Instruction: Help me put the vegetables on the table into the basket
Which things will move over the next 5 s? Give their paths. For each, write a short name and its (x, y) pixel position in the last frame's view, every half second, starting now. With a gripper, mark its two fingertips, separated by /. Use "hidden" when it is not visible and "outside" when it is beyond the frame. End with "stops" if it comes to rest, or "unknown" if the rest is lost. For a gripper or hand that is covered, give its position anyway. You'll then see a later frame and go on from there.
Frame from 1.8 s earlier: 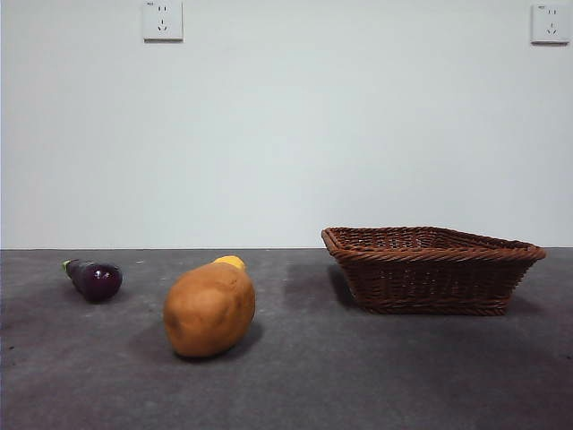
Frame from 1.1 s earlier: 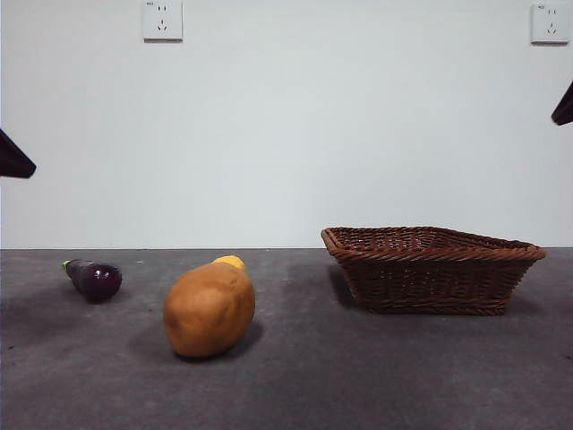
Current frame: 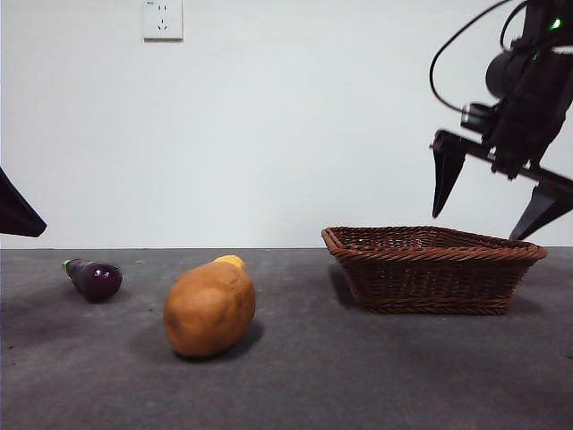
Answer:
brown wicker basket: (432, 269) (431, 266) (436, 251) (452, 200) (458, 178) (458, 175) (454, 178) (404, 172) (410, 180) (446, 186) (475, 191)
yellow corn cob: (227, 271) (227, 271) (227, 271) (227, 271) (227, 271) (224, 271) (258, 145) (315, 125) (328, 191) (373, 200) (408, 207)
left gripper: (39, 236)/(47, 226) (66, 187)/(73, 180) (115, 159)/(123, 154) (176, 222)/(220, 214) (185, 265)/(256, 259) (201, 276)/(251, 276) (236, 150)/(280, 148) (295, 136)/(339, 128) (269, 170)/(347, 137) (214, 228)/(305, 212) (173, 282)/(268, 284)
right gripper: (434, 217)/(508, 243) (459, 235)/(496, 247) (481, 234)/(490, 236) (495, 176)/(504, 180) (502, 153)/(511, 157) (503, 150)/(512, 154) (497, 153)/(506, 156) (447, 145)/(456, 148) (447, 150)/(457, 153) (489, 158)/(498, 161) (522, 164)/(531, 167)

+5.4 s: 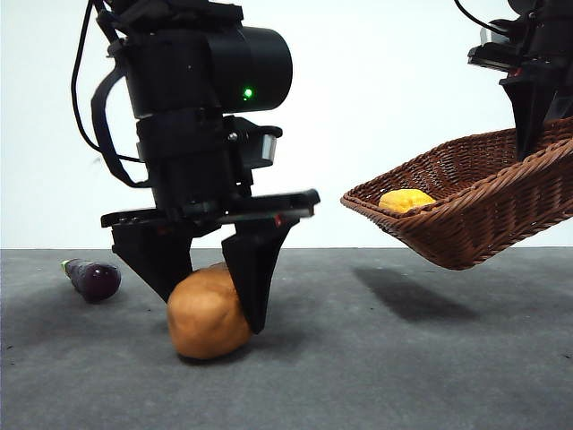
brown wicker basket: (475, 191) (455, 190) (358, 182) (357, 179) (359, 179) (361, 179) (362, 179) (363, 179) (361, 177) (416, 215) (443, 254)
yellow corn cob: (408, 207) (386, 207) (271, 195) (269, 190) (269, 190) (271, 193) (272, 193) (272, 193) (268, 194) (331, 219) (367, 244)
brown potato: (212, 311) (279, 83) (321, 148) (308, 183) (309, 184) (312, 185) (313, 185) (313, 185) (310, 182) (373, 215) (404, 249)
purple eggplant: (94, 279) (94, 279) (94, 279) (94, 279) (94, 279) (89, 280) (135, 194) (195, 84) (298, 155) (364, 215) hidden
left gripper: (182, 314)/(257, 332) (251, 106)/(324, 83) (290, 139)/(375, 100) (129, 147)/(213, 135) (31, 261)/(115, 239) (35, 292)/(120, 275) (90, 206)/(166, 195) (162, 90)/(224, 85) (281, 135)/(341, 85) outside outside
right gripper: (522, 164)/(531, 167) (501, 162)/(510, 165) (399, 149)/(409, 152) (398, 147)/(408, 150) (399, 147)/(409, 150) (401, 148)/(411, 150) (401, 148)/(411, 150) (402, 148)/(412, 150) (400, 145)/(410, 148) (456, 185)/(465, 188) (484, 232)/(493, 235)

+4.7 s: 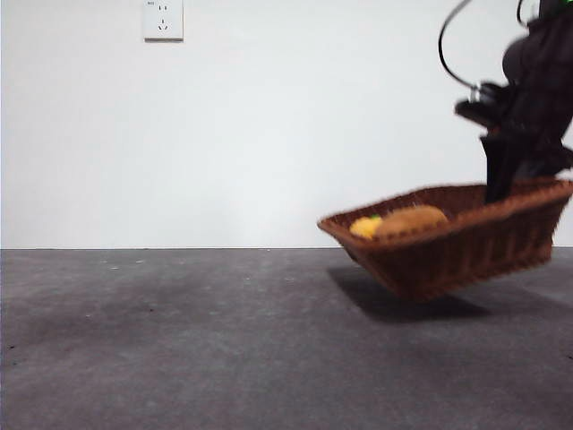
brown wicker basket: (450, 238) (436, 268) stops
yellow corn cob: (371, 234) (364, 253) stops
brown potato: (412, 236) (398, 261) stops
right gripper: (491, 211)/(500, 213) (479, 250)/(488, 253) outside outside outside (567, 38)/(571, 41) (543, 18)/(548, 22) (536, 13)/(542, 17) outside outside outside

